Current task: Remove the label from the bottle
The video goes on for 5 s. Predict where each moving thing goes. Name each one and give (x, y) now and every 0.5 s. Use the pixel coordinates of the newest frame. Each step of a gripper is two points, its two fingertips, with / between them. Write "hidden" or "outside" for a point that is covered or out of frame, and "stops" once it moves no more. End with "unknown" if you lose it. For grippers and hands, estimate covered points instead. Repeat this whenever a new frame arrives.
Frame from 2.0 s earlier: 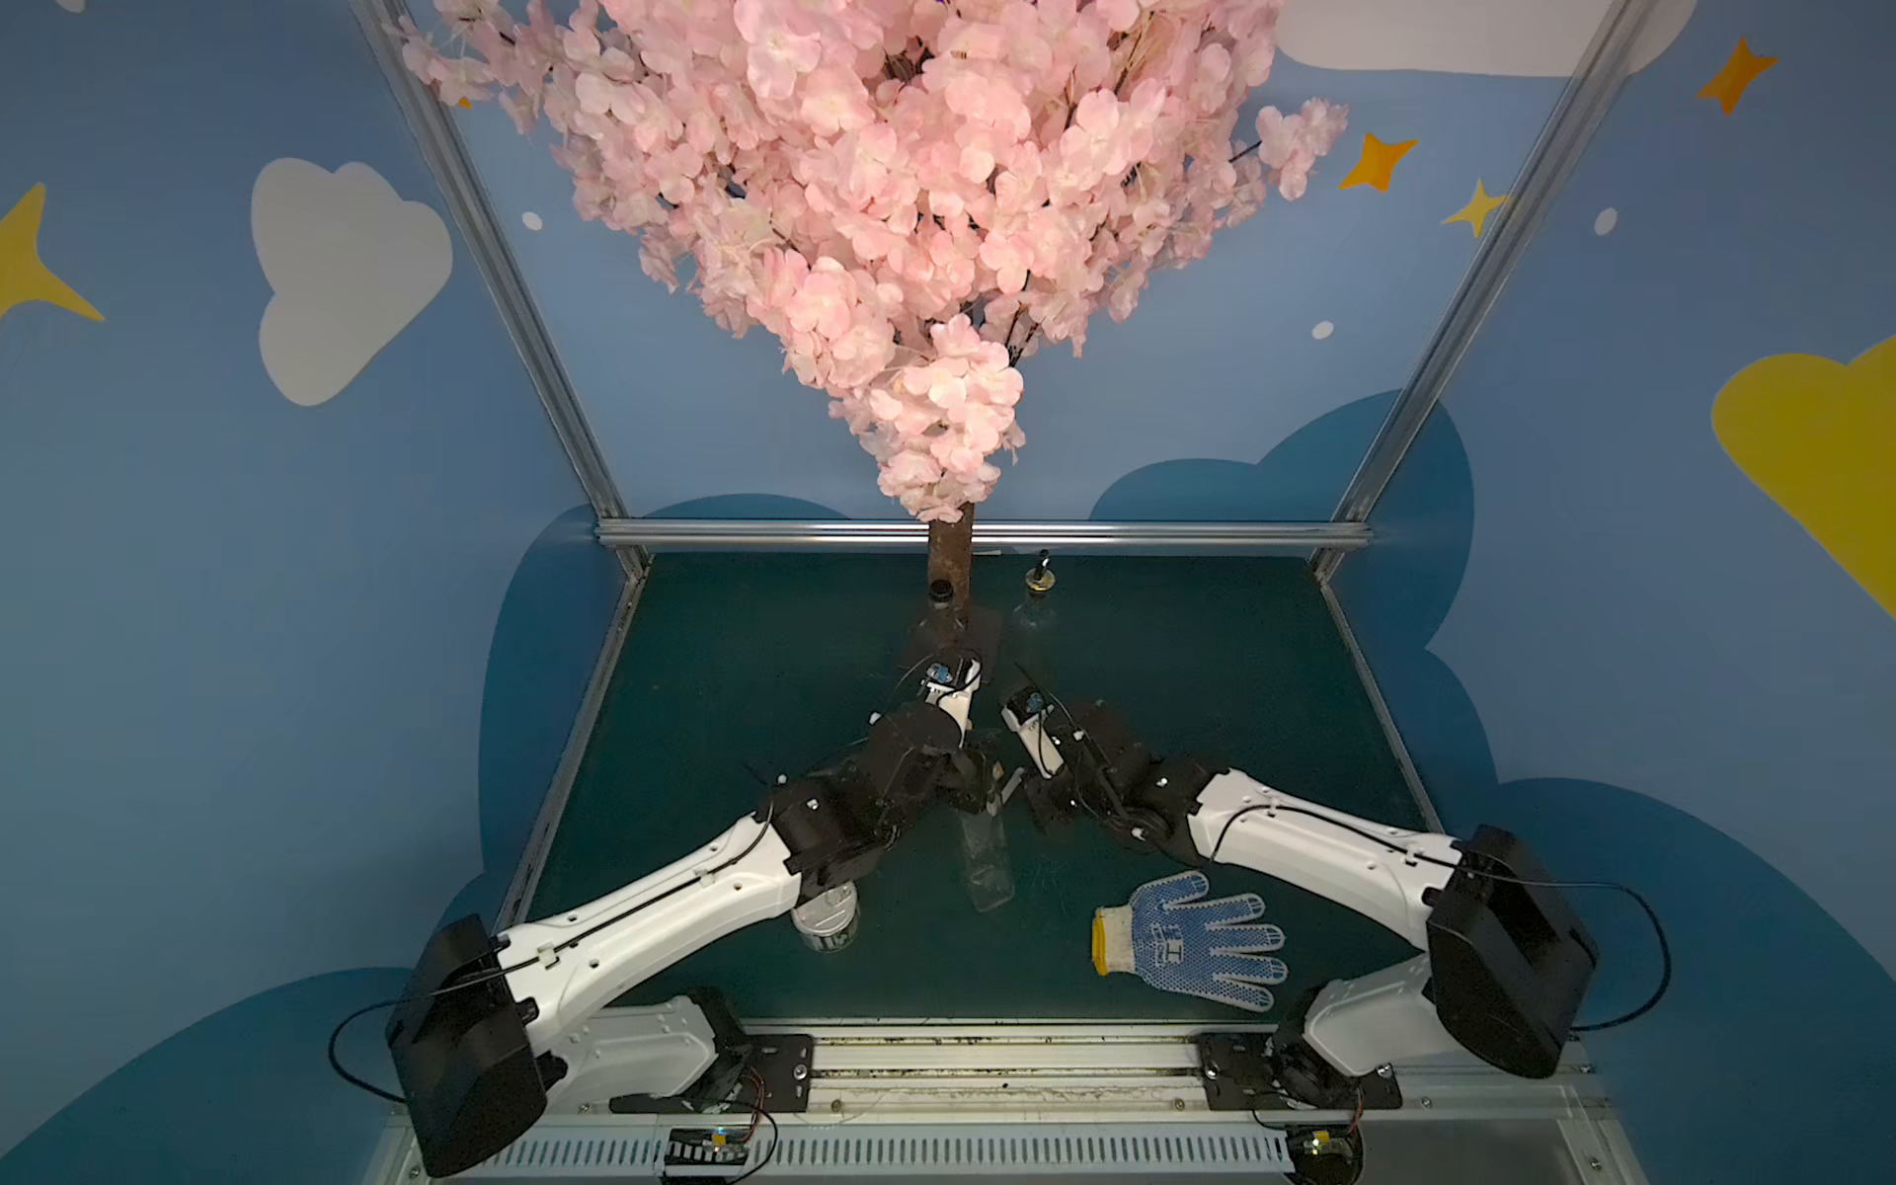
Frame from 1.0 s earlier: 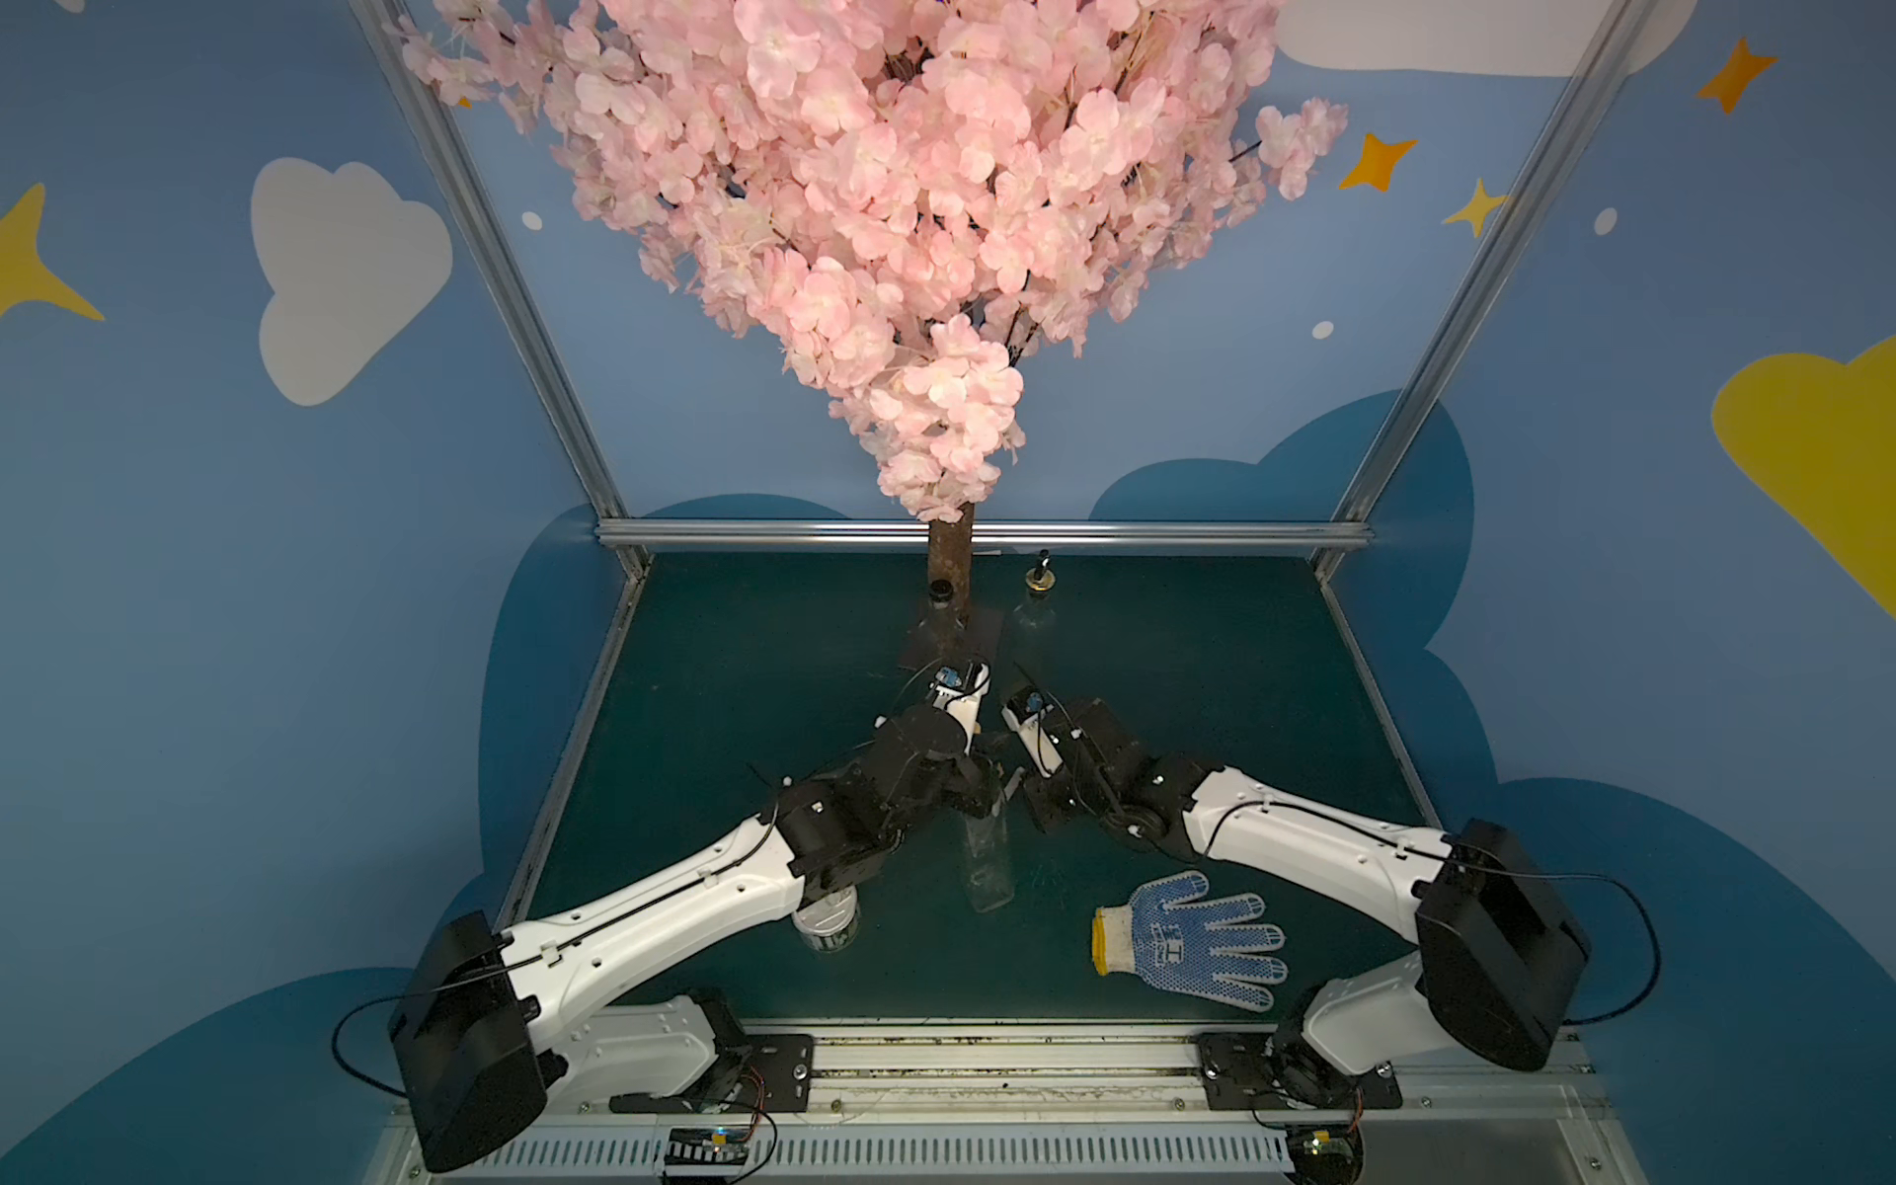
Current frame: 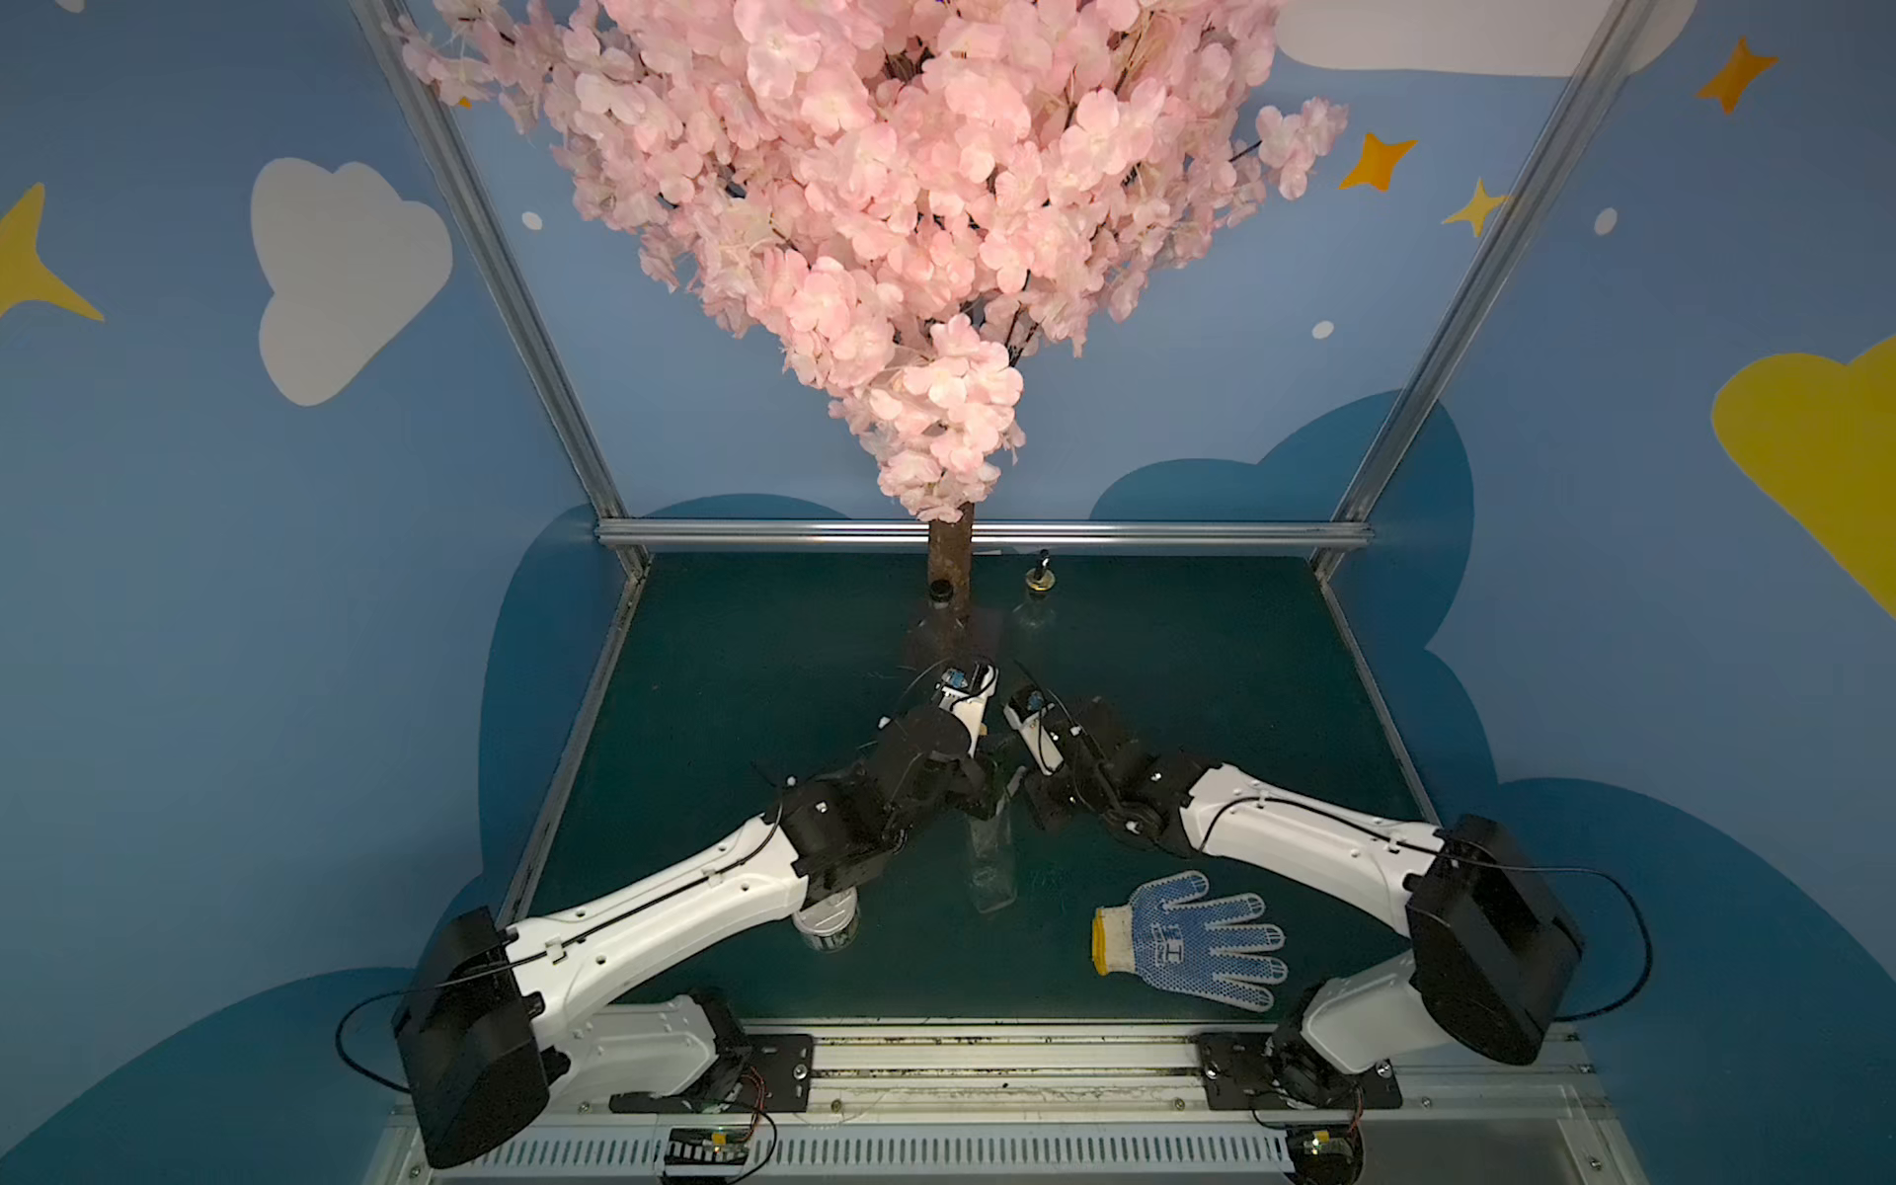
clear glass bottle with cork: (990, 841) (990, 841) (990, 841) (990, 833) (959, 803) (911, 754) (873, 711) (861, 692) stops
left gripper: (995, 800)/(975, 812) (998, 800)/(977, 812) (998, 803)/(978, 815) (998, 794)/(978, 806) (972, 763)/(949, 774) (926, 717)/(902, 727) (889, 677)/(866, 686) (878, 656)/(854, 666) (882, 652)/(856, 664) (876, 633)/(866, 666) (883, 668)/(880, 716)

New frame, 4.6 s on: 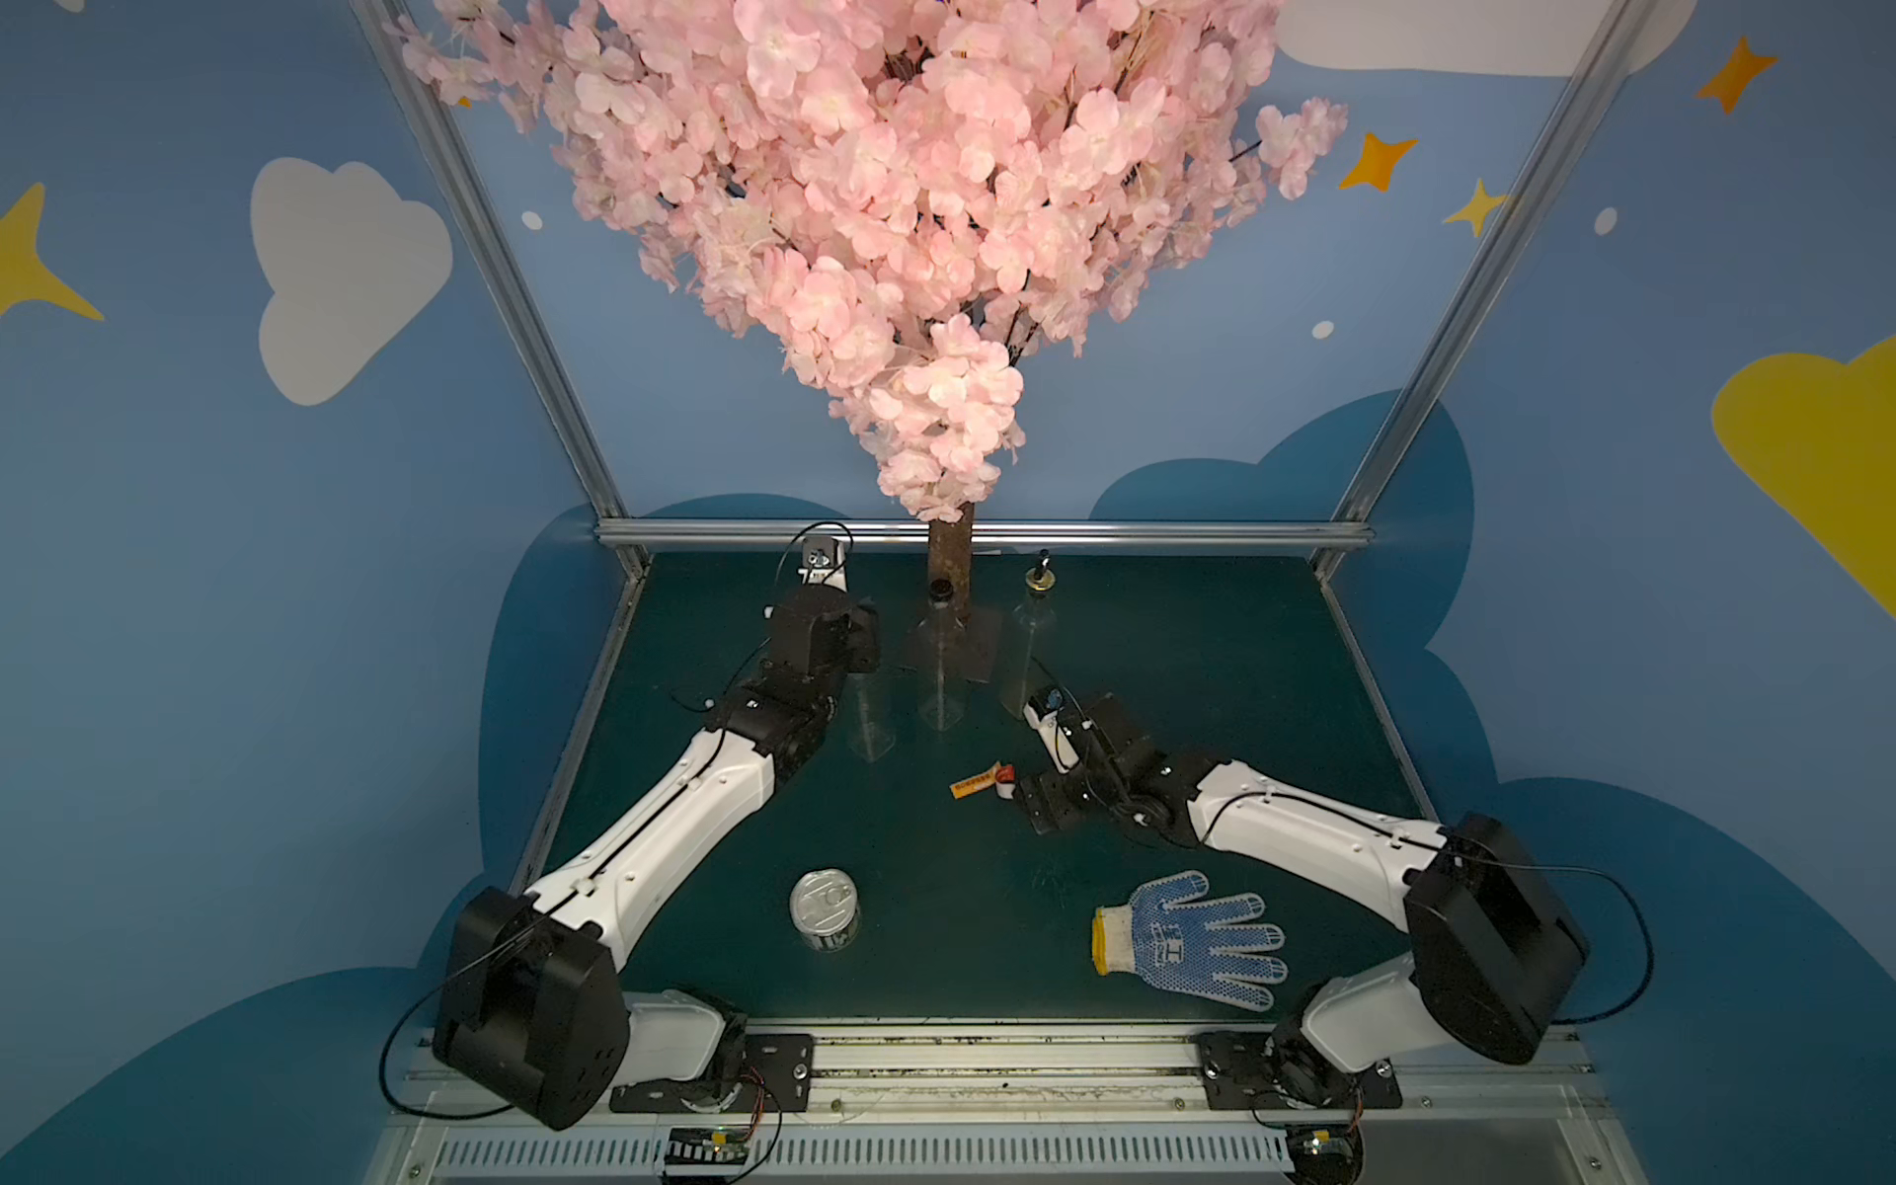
red label strip: (1004, 779) (1001, 782) (1005, 777) (1005, 795) (998, 844) stops
left gripper: (874, 628)/(868, 667) (886, 678)/(883, 729) (965, 775)/(959, 821) (998, 788)/(994, 826) (998, 807)/(992, 833) (954, 786)/(948, 820) (901, 756)/(896, 791) (845, 724)/(841, 758) (807, 710)/(804, 743) (794, 721)/(791, 755) (782, 732)/(779, 767)
right gripper: (1013, 785)/(1013, 794) (1010, 791)/(1010, 800) (1014, 786)/(1014, 795) (1016, 787)/(1019, 804) (1022, 783)/(1036, 821) (1054, 775)/(1064, 821) (1101, 746)/(1104, 791) (1152, 711)/(1147, 754) (1189, 689)/(1181, 731) (1208, 685)/(1199, 728) (1227, 681)/(1218, 726)

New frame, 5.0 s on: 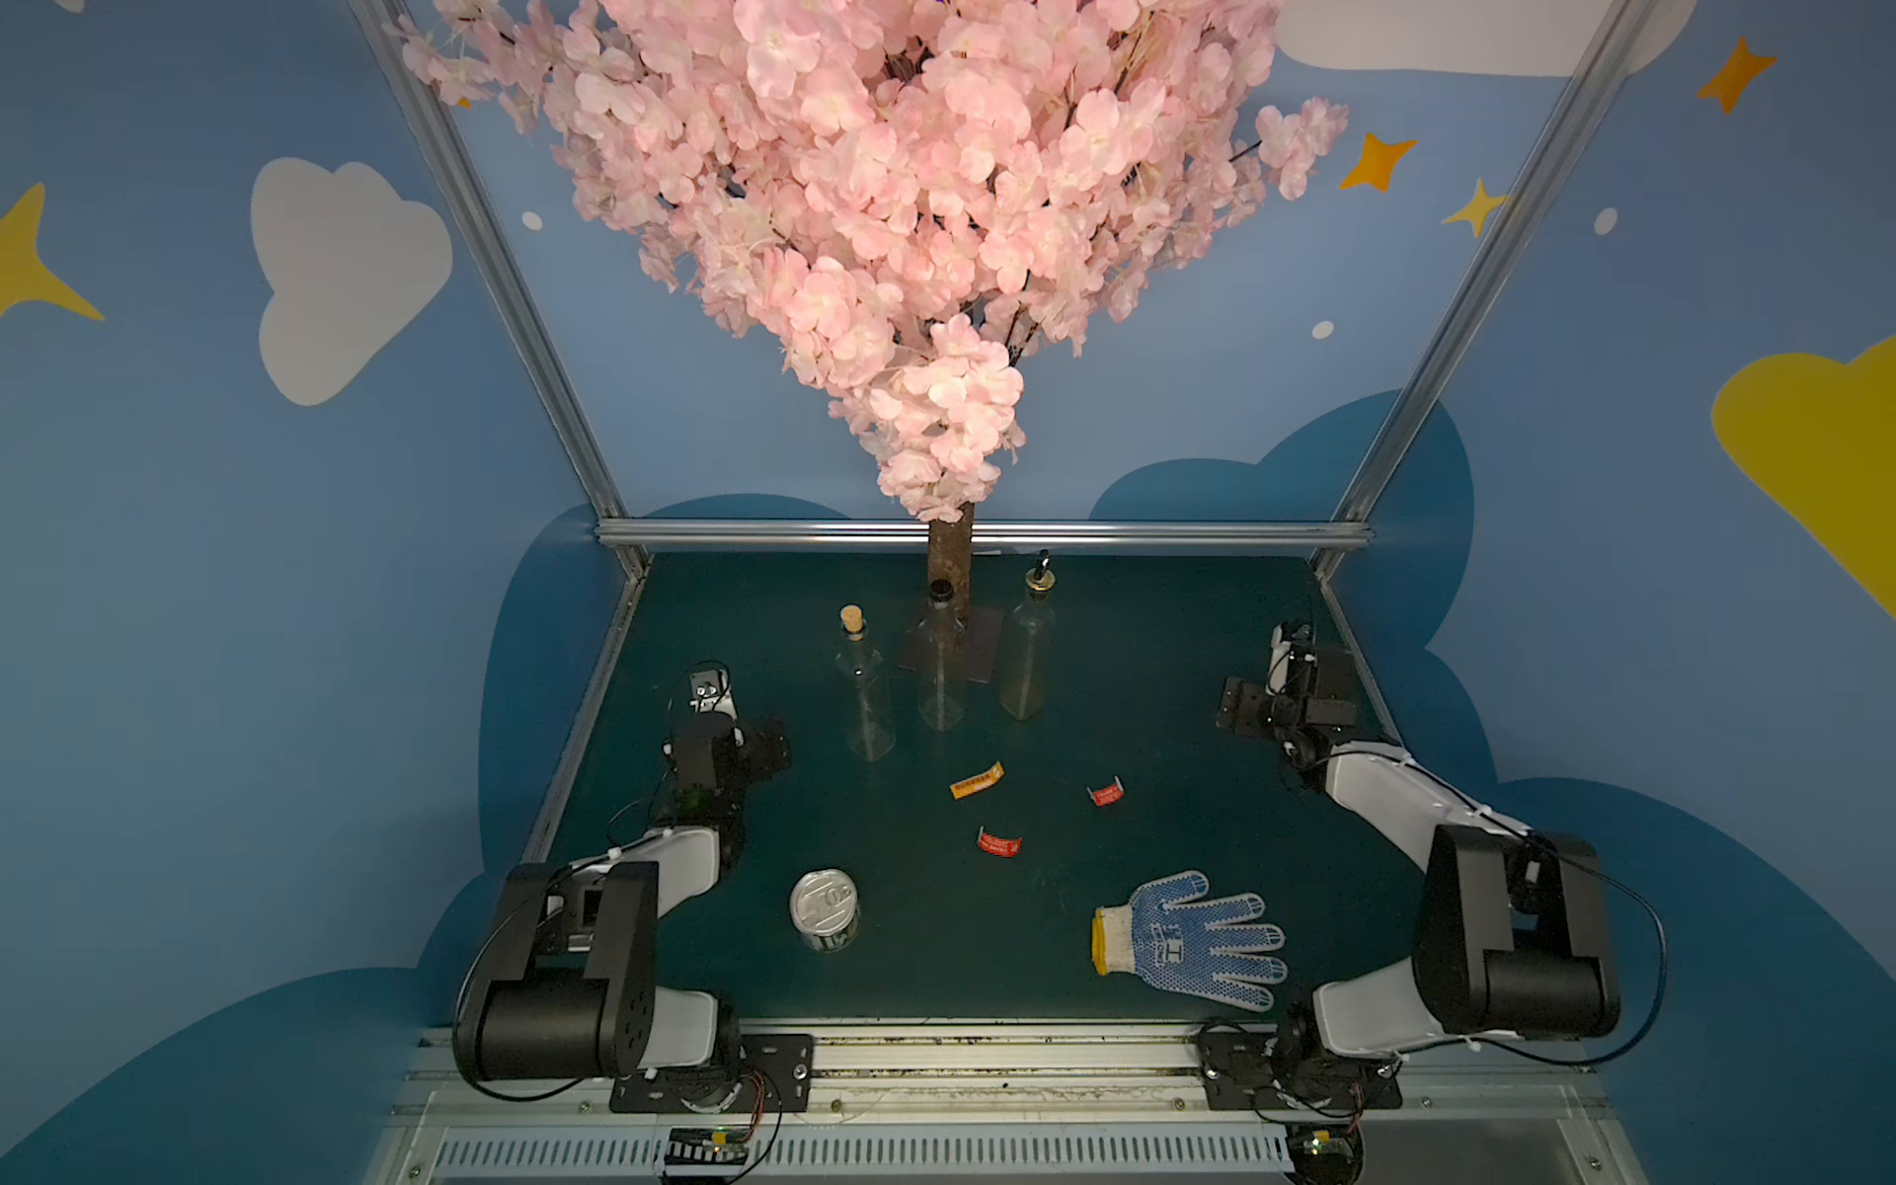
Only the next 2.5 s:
right gripper: (1227, 681)/(1218, 726) (1209, 713)/(1205, 755) (1196, 727)/(1198, 766) stops

